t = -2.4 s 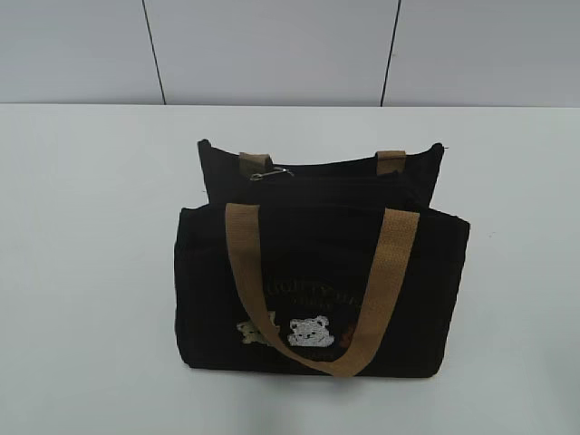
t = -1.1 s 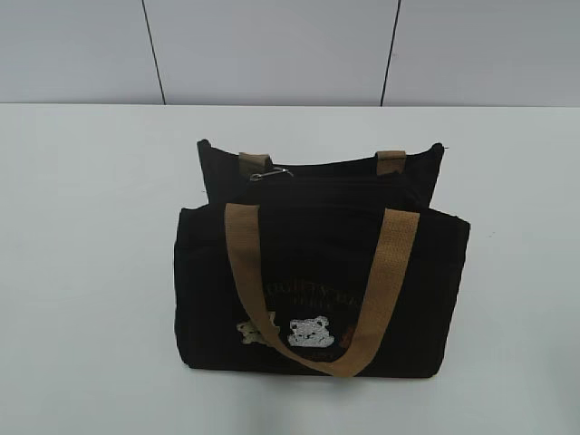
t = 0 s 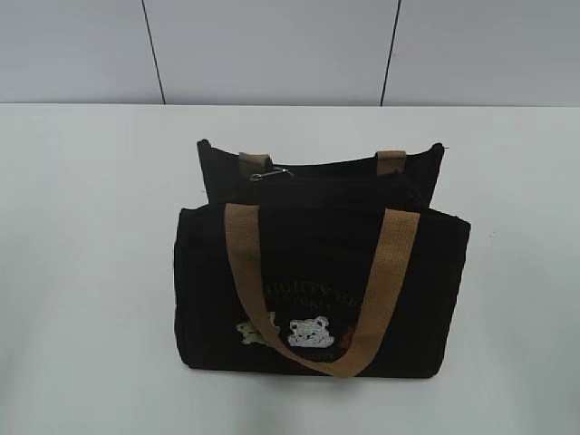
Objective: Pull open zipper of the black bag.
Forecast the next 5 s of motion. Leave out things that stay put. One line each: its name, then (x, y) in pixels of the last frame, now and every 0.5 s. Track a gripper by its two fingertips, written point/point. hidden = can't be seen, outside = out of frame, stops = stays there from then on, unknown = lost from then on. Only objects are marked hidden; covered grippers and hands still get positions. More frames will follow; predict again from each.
robot's left gripper: outside (1, 125)/(26, 150) (99, 91)/(111, 117) (155, 102)/(157, 132) (204, 112)/(204, 142) (212, 133)/(211, 157) (223, 147)/(222, 164) (212, 160)/(210, 178) (212, 163)/(211, 168) (214, 159)/(213, 163) (216, 154)/(216, 158)
robot's right gripper: outside outside (481, 40)/(493, 15) (351, 11)/outside (273, 66)/(278, 39) (250, 101)/(256, 75) (246, 118)/(252, 94) (247, 120)/(252, 96) (245, 143)/(250, 119) (254, 154)/(250, 134) (258, 156)/(254, 137)

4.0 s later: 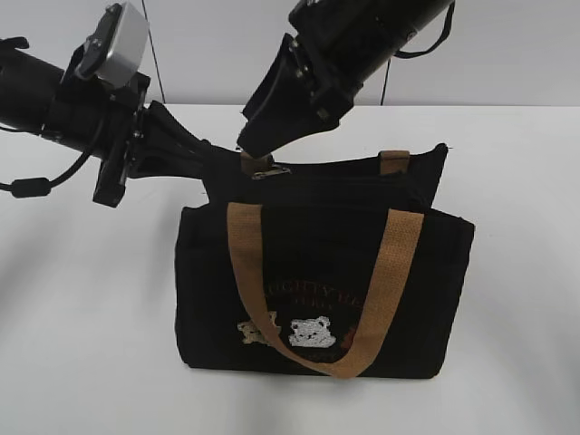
robot's right gripper: (245, 143)/(250, 119) (254, 154)/(250, 134) (258, 156)/(254, 137) (256, 181)/(250, 161) (257, 181)/(255, 175) (272, 183)/(272, 183) (290, 176)/(290, 176) (264, 162)/(259, 140) (261, 170)/(253, 134) (257, 169)/(251, 144) (256, 190)/(252, 170)

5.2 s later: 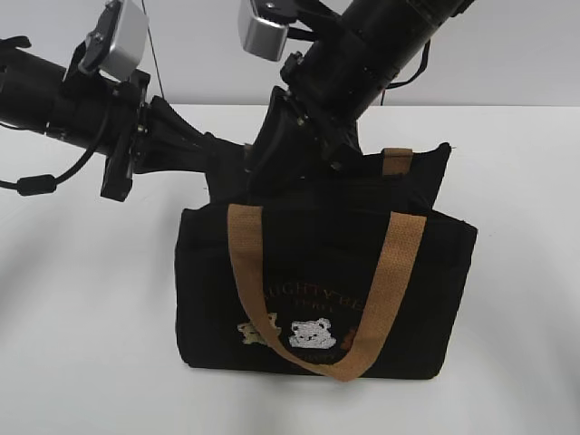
black tote bag with brown straps: (323, 264) (331, 258) (339, 252) (339, 232) (330, 234) (325, 236) stops
robot's right gripper: (257, 190)/(253, 173) (261, 188)/(260, 182) (285, 173)/(284, 167) (326, 146)/(325, 141) (381, 145)/(381, 145) (312, 114)/(317, 104) (261, 141)/(281, 130) (257, 151)/(281, 146) (257, 163)/(277, 158) (262, 161)/(267, 160) (296, 134)/(301, 132)

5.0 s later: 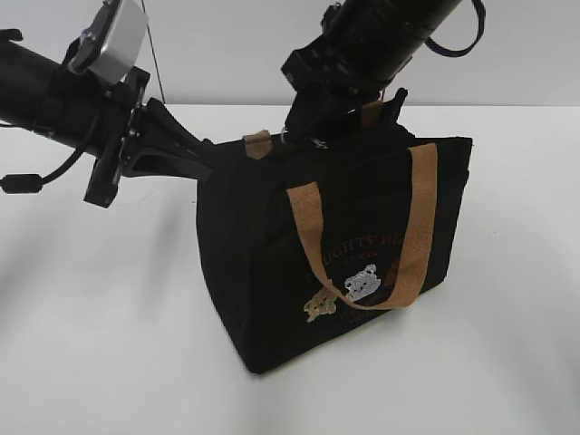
robot's left gripper: (210, 162)/(209, 167) (209, 165)/(208, 169) (208, 165)/(208, 170) (211, 151)/(210, 166) (159, 64)/(177, 93) outside/(24, 96) outside outside stops
robot's right gripper: (296, 134)/(301, 132) (370, 120)/(375, 119) (409, 114)/(414, 113) (391, 113)/(408, 110) (417, 53)/(448, 44) (567, 23)/outside outside outside outside stops

